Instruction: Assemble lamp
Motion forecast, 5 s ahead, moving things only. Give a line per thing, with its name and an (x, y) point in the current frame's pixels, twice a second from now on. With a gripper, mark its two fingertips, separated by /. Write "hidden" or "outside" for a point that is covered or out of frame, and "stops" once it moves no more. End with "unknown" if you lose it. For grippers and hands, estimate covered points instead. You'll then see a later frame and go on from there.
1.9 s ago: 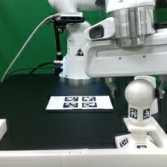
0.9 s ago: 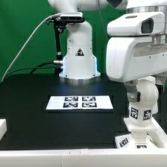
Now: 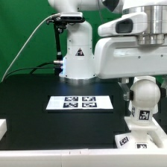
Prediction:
white lamp bulb: (144, 102) (141, 102) stops
gripper: (133, 99)/(160, 97) (126, 99)/(157, 99) (127, 98)/(153, 100) (137, 97)/(147, 102) (129, 98)/(157, 101) (127, 99)/(162, 98) (131, 100)/(161, 95) (132, 101)/(154, 94) (138, 99)/(148, 94) (133, 99)/(152, 95) (127, 96)/(157, 95)

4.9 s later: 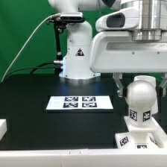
white lamp bulb: (141, 102) (139, 102) (147, 101) (153, 99) (148, 100) (143, 101) (140, 102) stops
white lamp base: (139, 138) (139, 138) (141, 136) (143, 134) (141, 136) (139, 138) (138, 139) stops
gripper: (128, 96)/(156, 96) (125, 95)/(156, 95) (130, 93)/(155, 97) (140, 95)/(156, 98) (138, 94)/(159, 99) (121, 84)/(145, 86) (123, 84)/(147, 86) (134, 60)/(164, 58) (136, 62)/(166, 60) (135, 58)/(161, 57) (133, 61)/(158, 61)

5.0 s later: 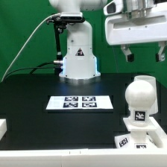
white lamp shade: (144, 96) (144, 96) (144, 96) (144, 96) (142, 90) (139, 80) (135, 70) (129, 60) (126, 34) (129, 40) (132, 64)
gripper: (133, 61)/(158, 61) (122, 70)/(143, 72) (122, 72)/(144, 73) (123, 79)/(145, 80) (126, 80)/(140, 81) (127, 74)/(128, 74) (123, 54)/(124, 54) (115, 47)/(117, 47) (107, 20)/(109, 20) (109, 22)/(111, 22) (112, 39)/(115, 38)

